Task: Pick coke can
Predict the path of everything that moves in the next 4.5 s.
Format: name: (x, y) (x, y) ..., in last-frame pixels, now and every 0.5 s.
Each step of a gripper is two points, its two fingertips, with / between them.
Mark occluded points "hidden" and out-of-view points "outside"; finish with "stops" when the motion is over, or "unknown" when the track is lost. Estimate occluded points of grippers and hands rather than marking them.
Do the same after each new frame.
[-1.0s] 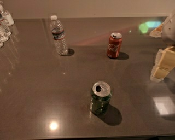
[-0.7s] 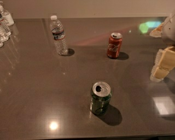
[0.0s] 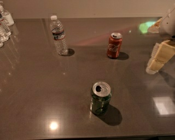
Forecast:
red coke can: (115, 45) (115, 45) (115, 45) (115, 45) (115, 45) (115, 45) (114, 46) (114, 45) (114, 43) (113, 37)
robot gripper: (150, 72)/(149, 30) (144, 66)/(144, 28) (133, 58)/(138, 26) (122, 52)/(130, 25) (113, 49)/(124, 25) (111, 50)/(121, 28) (110, 50)/(118, 33) (110, 47)/(116, 36) (110, 45)/(116, 34) (110, 39)/(116, 27)

